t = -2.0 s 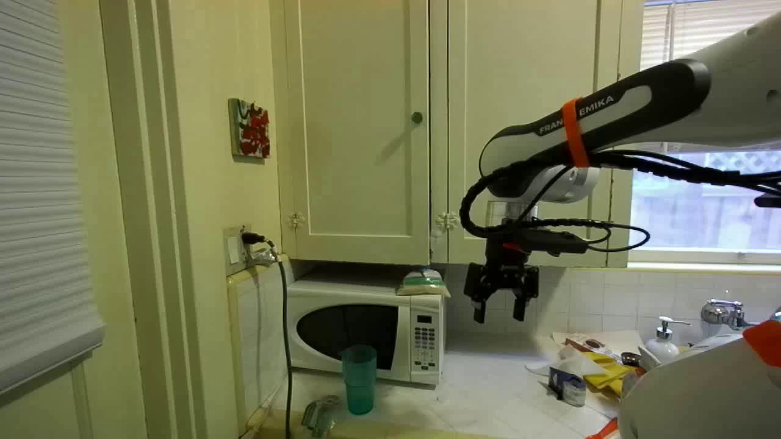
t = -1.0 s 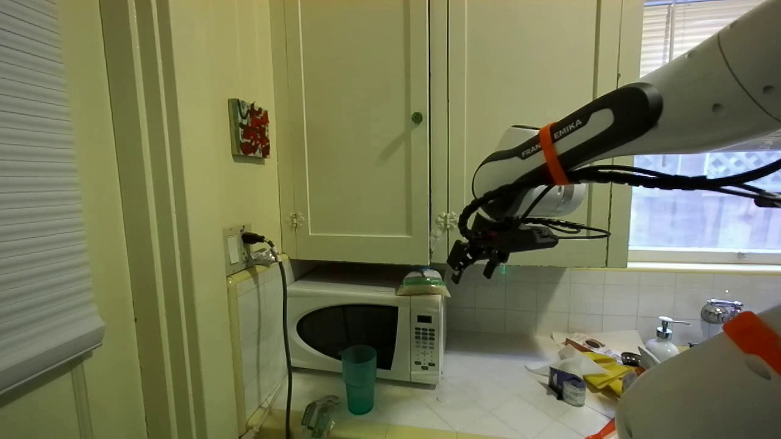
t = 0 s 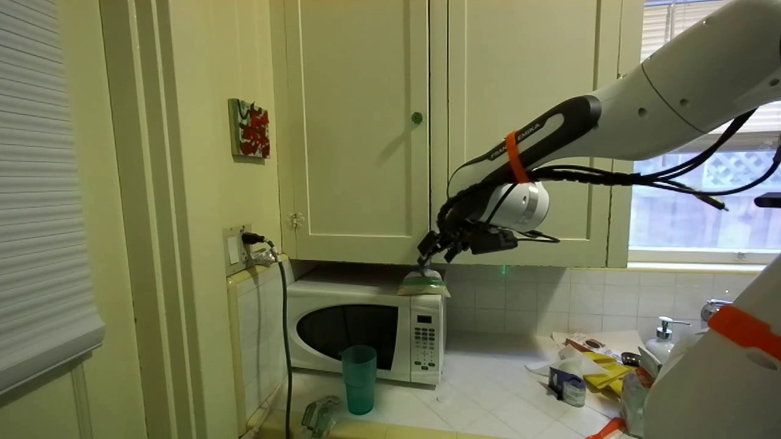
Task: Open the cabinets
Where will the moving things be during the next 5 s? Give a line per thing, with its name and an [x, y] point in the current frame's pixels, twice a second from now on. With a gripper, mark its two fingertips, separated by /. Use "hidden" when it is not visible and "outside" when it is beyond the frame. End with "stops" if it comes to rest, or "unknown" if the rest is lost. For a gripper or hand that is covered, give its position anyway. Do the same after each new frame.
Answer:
gripper: [446, 260]/[421, 265] [431, 239]/[408, 246] [429, 232]/[406, 239] [429, 232]/[407, 240] [431, 231]/[408, 240] [429, 224]/[406, 232] [428, 221]/[405, 228] [424, 225]/[402, 229] [412, 234]/[390, 234] [408, 237]/[385, 236] [407, 238]/[381, 236]

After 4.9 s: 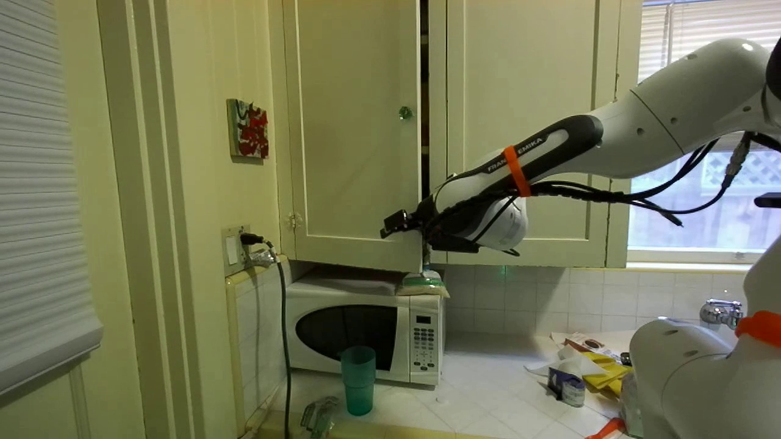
cream cabinet door with green knob: [358, 129] [356, 130] [352, 132] [338, 134] [323, 137] [313, 138] [315, 138] [320, 137] stops
gripper: [407, 238]/[382, 236] [406, 240]/[378, 238] [398, 244]/[370, 241] [374, 252]/[344, 247] [348, 263]/[315, 259] [339, 269]/[304, 265] [348, 278]/[314, 275] [367, 285]/[331, 282] [380, 287]/[344, 284] [385, 291]/[348, 288] [405, 285]/[369, 284]

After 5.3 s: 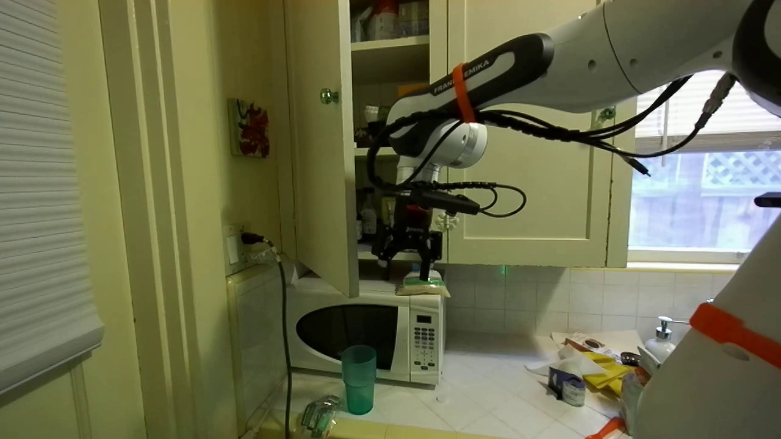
gripper: [423, 281]/[388, 281] [458, 248]/[424, 253] [490, 200]/[457, 209] [532, 160]/[496, 170] [562, 143]/[524, 152] [567, 134]/[528, 143] [598, 105]/[556, 117] [621, 100]/[578, 111] [638, 89]/[593, 101] [649, 93]/[602, 104] [643, 95]/[597, 105]

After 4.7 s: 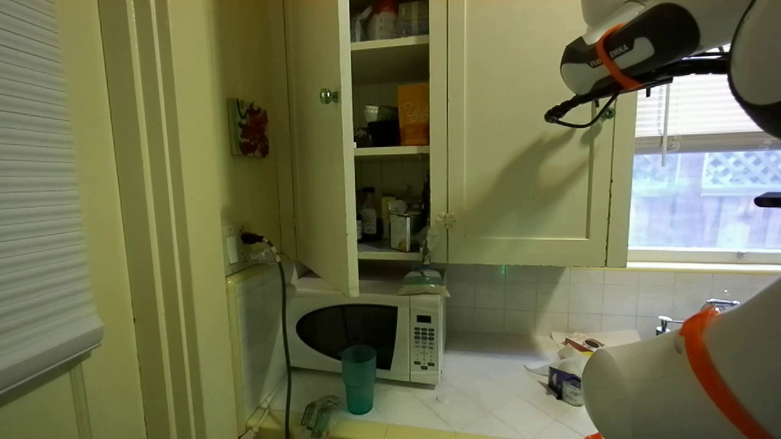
gripper: [647, 93]/[601, 104] [637, 100]/[592, 109] [636, 104]/[591, 112] [633, 107]/[590, 114] [618, 111]/[594, 115] [615, 112]/[597, 116] [622, 109]/[607, 113] [626, 105]/[610, 111] [628, 102]/[612, 109] stops

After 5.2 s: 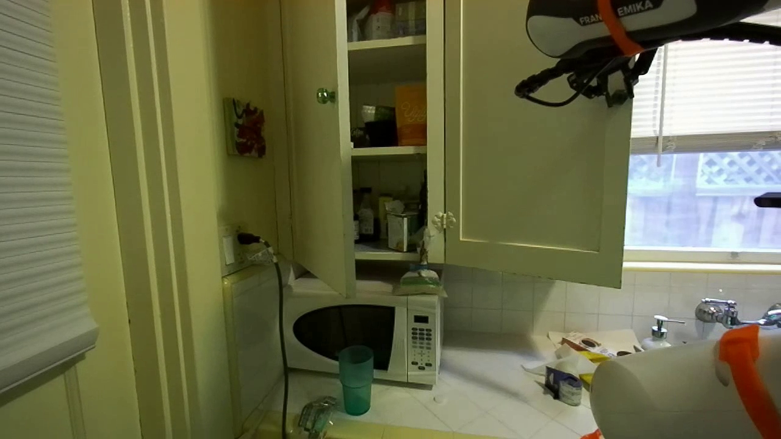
cream cabinet door with green knob: [538, 134] [535, 135] [534, 135] [533, 136] [532, 137] [531, 137] [530, 137] [528, 138] [526, 138] stops
gripper: [629, 95]/[611, 104] [625, 93]/[607, 102] [621, 91]/[603, 100] [619, 90]/[601, 99] [617, 90]/[599, 98] [617, 90]/[598, 97] [614, 89]/[595, 96] [610, 87]/[590, 94] [606, 87]/[586, 91] [601, 86]/[581, 89] [596, 86]/[577, 87]

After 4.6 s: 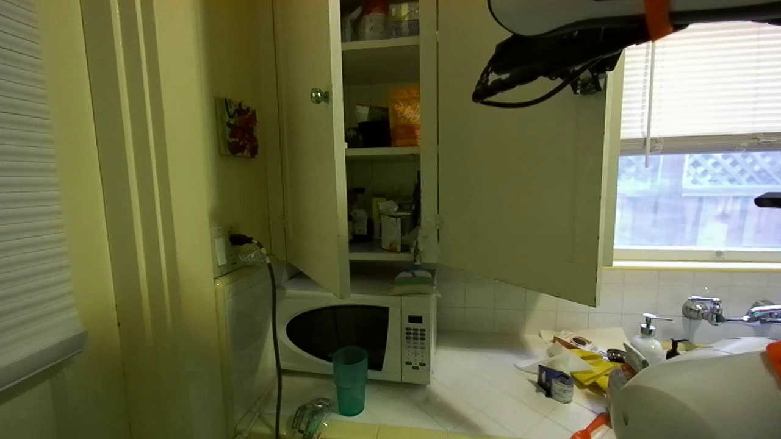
cream cabinet door with green knob: [524, 139] [521, 139] [520, 140] [518, 140] [516, 141] [513, 141] [511, 142] [507, 142] [503, 143] [498, 144] [490, 144]
gripper: [600, 86]/[580, 89] [596, 86]/[577, 87] [592, 86]/[574, 86] [587, 86]/[569, 84] [581, 86]/[564, 83] [573, 86]/[557, 81] [567, 86]/[551, 79] [557, 85]/[543, 78] [548, 86]/[536, 76] [537, 86]/[525, 75] [521, 87]/[510, 75]

